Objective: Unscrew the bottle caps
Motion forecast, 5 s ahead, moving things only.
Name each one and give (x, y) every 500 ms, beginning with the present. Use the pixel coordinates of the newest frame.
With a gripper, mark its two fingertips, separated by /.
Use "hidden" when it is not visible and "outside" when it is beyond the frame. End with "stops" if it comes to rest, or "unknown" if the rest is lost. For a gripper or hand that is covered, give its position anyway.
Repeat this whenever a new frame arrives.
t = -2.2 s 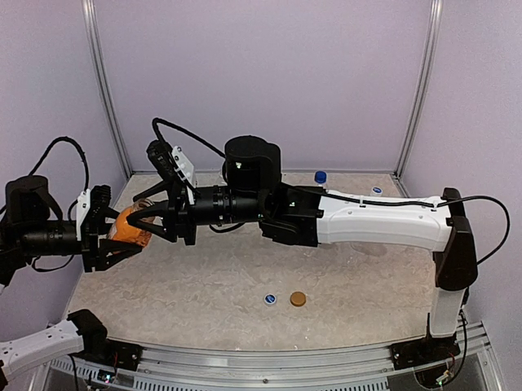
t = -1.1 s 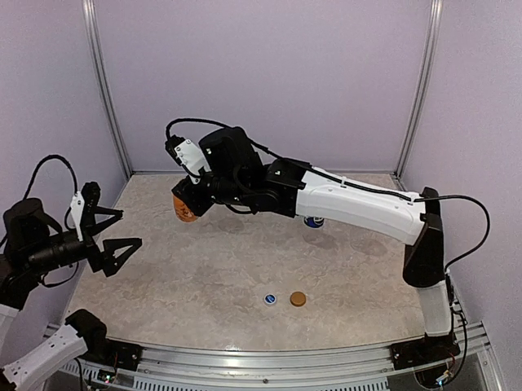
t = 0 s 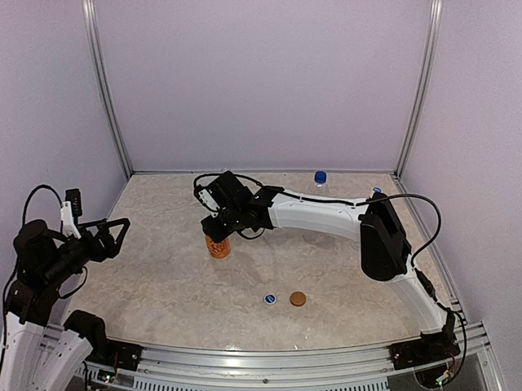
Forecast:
clear Pepsi bottle: (316, 209) (316, 209) (316, 209) (316, 209) (317, 209) (299, 204) (219, 206) (146, 220) (137, 210) (136, 190) (137, 178)
dark blue bottle cap: (321, 177) (321, 177) hidden (321, 177) hidden hidden (237, 165) (167, 173) (159, 167) (166, 163) (178, 171)
robot's left gripper: (106, 222)/(127, 221) (109, 222)/(129, 222) (109, 222)/(130, 222) (110, 223)/(130, 222) (110, 223)/(131, 223) (112, 224)/(131, 224) (123, 210)/(134, 239) (144, 217)/(150, 250) (151, 224)/(154, 241) (142, 180)/(152, 196) (133, 165)/(143, 180)
robot's right gripper: (206, 232)/(218, 223) (197, 223)/(219, 207) (222, 177)/(250, 163) (313, 187)/(343, 176) (311, 182)/(330, 176) (311, 179)/(319, 176) (216, 145)/(225, 140) (155, 179)/(161, 171) (150, 179)/(158, 170) (184, 163)/(212, 153) (172, 155)/(190, 151)

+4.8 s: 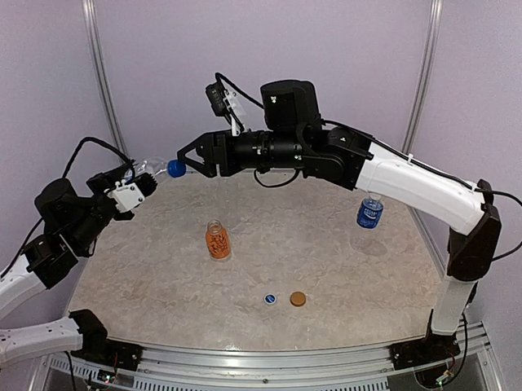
clear Pepsi bottle: (136, 178) (138, 178) (138, 179) (139, 183) (131, 228) (141, 263) (148, 254) (151, 220) (151, 204) (151, 206) (147, 227)
dark blue bottle cap: (176, 168) (178, 173) (179, 173) (181, 177) (170, 215) hidden (185, 245) (191, 207) (190, 188) (191, 190) (187, 216)
robot's left gripper: (132, 162)/(142, 177) (133, 165)/(143, 180) (133, 166)/(143, 180) (135, 170)/(144, 184) (141, 223)/(145, 244) (142, 260)/(141, 280) (147, 251)/(147, 272) (146, 200)/(153, 219) (145, 193)/(153, 211) (146, 193)/(154, 212) (147, 202)/(154, 221)
robot's right gripper: (180, 155)/(198, 150) (171, 160)/(188, 156) (173, 169)/(187, 165) (177, 176)/(180, 175) (166, 222)/(169, 212) (180, 270)/(176, 259) (190, 266)/(182, 220) (194, 169)/(222, 145) (185, 182)/(203, 177) (184, 188)/(196, 185) (183, 197)/(189, 193)

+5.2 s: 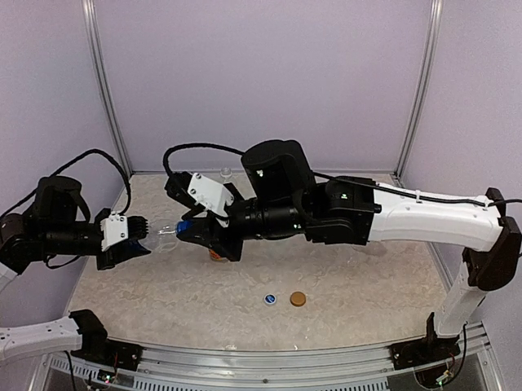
clear Pepsi bottle: (145, 237) (144, 269) (144, 270) (151, 252) (156, 223) (156, 212) (156, 211) (156, 211) (151, 255) (149, 275) (151, 264)
dark blue bottle cap: (184, 229) (183, 267) (184, 267) (190, 246) (194, 215) (195, 202) (195, 202) (194, 202) (190, 252) (190, 276) (192, 261)
robot's left gripper: (148, 231)/(150, 251) (147, 260)/(145, 280) (147, 260)/(145, 279) (150, 254)/(149, 274) (152, 210)/(158, 228) (150, 205)/(157, 224) (150, 205)/(157, 223) (150, 204)/(157, 222) (151, 258)/(150, 278) (152, 266)/(150, 286) (151, 264)/(150, 283)
robot's right gripper: (180, 236)/(183, 225) (182, 274)/(176, 264) (184, 274)/(178, 266) (184, 271)/(174, 224) (202, 171)/(232, 149) (182, 198)/(205, 189) (186, 200)/(200, 196) (191, 203)/(194, 201) (184, 272)/(184, 260) (197, 275)/(190, 271) (200, 278)/(178, 256)

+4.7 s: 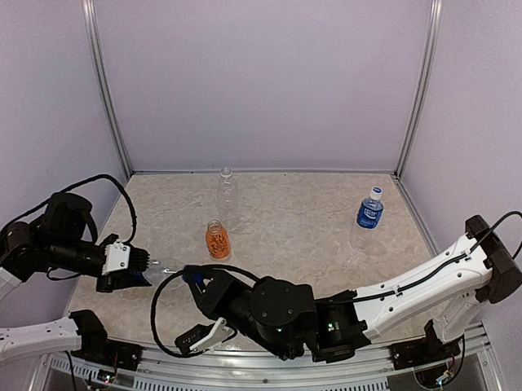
clear Pepsi bottle: (150, 273) (152, 256) (158, 219) (157, 218) (155, 238) (153, 259) (152, 253) (123, 213) (118, 225) (118, 227) (129, 243)
dark blue bottle cap: (192, 275) (192, 249) (198, 211) (198, 209) (198, 229) (198, 250) (202, 244) hidden hidden (240, 297) (240, 297)
robot's left gripper: (152, 264)/(150, 284) (152, 248)/(153, 268) (152, 213)/(158, 231) (151, 210)/(157, 229) (152, 220)/(157, 238) (154, 262)/(153, 279) (151, 249)/(154, 265) (127, 222)/(136, 229) (124, 225)/(131, 229) (126, 227)/(132, 232) (142, 245)/(143, 253)
robot's right gripper: (196, 274)/(189, 270) (194, 278)/(188, 233) (205, 161)/(237, 152) (192, 209)/(204, 207) (186, 220)/(191, 215) (195, 275)/(192, 266) (204, 237)/(204, 228) (236, 220)/(244, 216) (235, 294)/(241, 290) (209, 287)/(236, 264) (122, 147)/(153, 122)

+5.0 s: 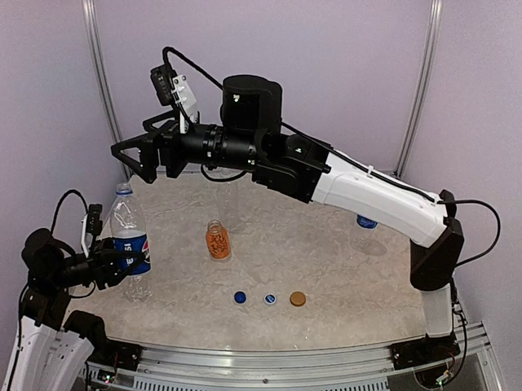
clear Pepsi bottle: (130, 244) (131, 246) (152, 247) (237, 191) (273, 179) (266, 191) (260, 196) stops
robot's left gripper: (143, 246)/(143, 254) (144, 248)/(143, 256) (144, 242)/(143, 259) (141, 239)/(143, 254) (139, 236)/(143, 247) stops
robot's right gripper: (114, 151)/(144, 128) (112, 201)/(125, 192) (124, 203)/(129, 199) (232, 139)/(241, 133) (268, 150)/(275, 146) (259, 168)/(266, 165) (249, 173)/(268, 165) (245, 171)/(269, 158) (285, 136)/(319, 127) (363, 190)/(392, 183) (368, 194)/(382, 192)

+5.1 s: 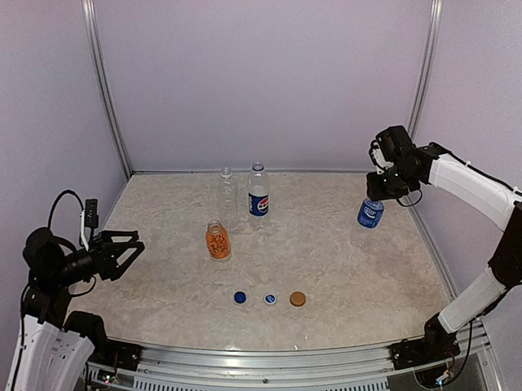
Pocari Sweat bottle with white cap: (369, 218) (336, 213) (221, 196) (163, 206) (154, 206) (161, 192) (159, 185) (157, 189) (152, 215) (149, 274) (157, 261)
robot's left gripper: (136, 234)/(142, 245) (134, 233)/(141, 243) (130, 203)/(135, 240) (150, 215)/(156, 251) (153, 217)/(158, 237) (153, 186)/(160, 206) (142, 165)/(149, 182) (143, 165)/(149, 183) (140, 201)/(144, 224) (145, 275)/(141, 296) (152, 242)/(154, 263)
robot's right gripper: (369, 194)/(381, 192) (362, 181)/(371, 181) (238, 143)/(246, 140) (170, 175)/(177, 170) (164, 180)/(179, 169) (195, 172)/(219, 167) (191, 186)/(202, 185) (195, 193)/(198, 193) (179, 220)/(183, 211) (188, 282)/(182, 273) (186, 275)/(178, 222)

